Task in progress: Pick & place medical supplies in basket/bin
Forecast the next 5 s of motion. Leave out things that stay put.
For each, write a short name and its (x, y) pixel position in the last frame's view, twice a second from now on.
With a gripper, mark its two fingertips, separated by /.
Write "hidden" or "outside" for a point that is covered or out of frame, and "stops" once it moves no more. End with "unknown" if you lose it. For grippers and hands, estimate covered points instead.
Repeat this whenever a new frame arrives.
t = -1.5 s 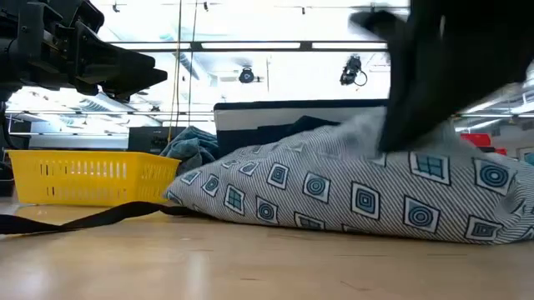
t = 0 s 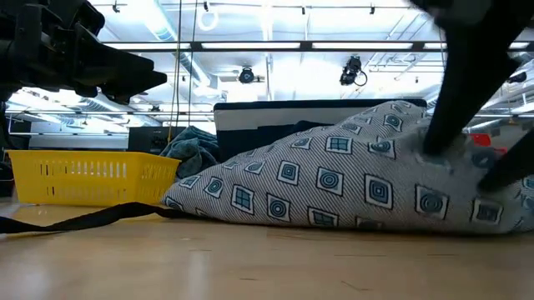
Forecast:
grey patterned gown with black straps: (371, 177) (346, 177) (353, 172) (338, 139) (304, 90) (290, 49) (317, 93) (322, 148) (315, 158) stops
robot's right gripper: (470, 178)/(422, 144) (453, 234)/(419, 198) (432, 206)/(431, 204) outside outside outside (308, 32)/(308, 31) (298, 120)/(299, 119) (271, 120)/(274, 118) (193, 57)/(196, 61) outside

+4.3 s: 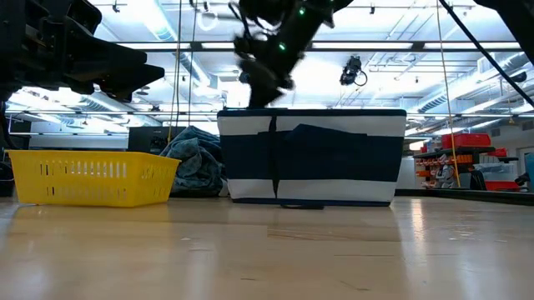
teal towel: (193, 164) (193, 164) (193, 164) (193, 164) (193, 164) (193, 164) (195, 167) (198, 172) (200, 160) (204, 141) (228, 125)
robot's left gripper: (163, 72)/(146, 59) (163, 72)/(146, 59) (163, 74)/(146, 61) (164, 78)/(149, 65) (182, 93)/(184, 96) (184, 117)/(188, 134) (181, 145)/(185, 163) (188, 159)/(191, 172) (192, 138)/(192, 138) (205, 97)/(205, 97) (224, 54)/(224, 54)
robot's right gripper: (246, 111)/(250, 111) outside outside outside (322, 18)/(323, 20) (328, 20)/(328, 22) (329, 25)/(329, 26) (329, 27)/(329, 28) (330, 32)/(329, 33) (330, 30)/(329, 31) (331, 34)/(330, 35)

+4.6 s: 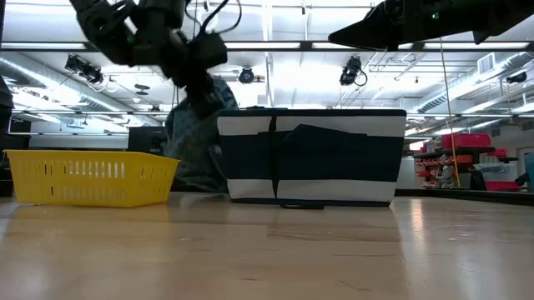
grey patterned gown with black straps: (315, 158) (315, 158) (315, 158) (317, 158) (324, 159) (330, 160) stops
teal towel: (205, 137) (234, 122) (262, 106) (289, 96) (305, 107) (321, 119) (318, 115) (316, 112) stops
navy and white striped fabric bin: (311, 157) (311, 157) (311, 157) (314, 156) (326, 154) (338, 152) stops
robot's left gripper: (209, 88)/(209, 88) (230, 43)/(230, 43) (253, 7)/(253, 7) (285, 63)/(285, 63) (319, 109)/(319, 109) (325, 109)/(330, 108) (314, 92)/(324, 89) (303, 98)/(308, 95) (304, 56)/(308, 42) (239, 45)/(235, 28) (180, 77)/(173, 62)

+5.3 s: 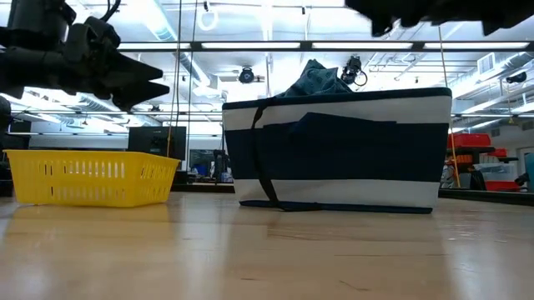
robot's left gripper: (169, 89)/(162, 75) (166, 91)/(159, 79) (166, 97)/(164, 86) (166, 96)/(165, 85) (163, 103)/(156, 91) (161, 91)/(153, 76) (156, 91)/(146, 75) (156, 90)/(146, 73) (152, 72)/(143, 54) (152, 87)/(148, 73) (152, 86)/(147, 71)
robot's right gripper: outside outside (429, 35)/(420, 40) (417, 51)/(410, 56) (416, 71)/(410, 75) (428, 44)/(421, 49) (419, 75)/(414, 78) (414, 82)/(411, 85) (413, 82)/(411, 86) (413, 83)/(411, 86) (416, 90)/(412, 94)

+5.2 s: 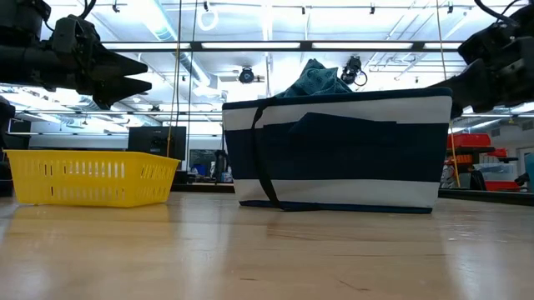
robot's right gripper: (421, 88)/(416, 92) (439, 76)/(431, 81) stops

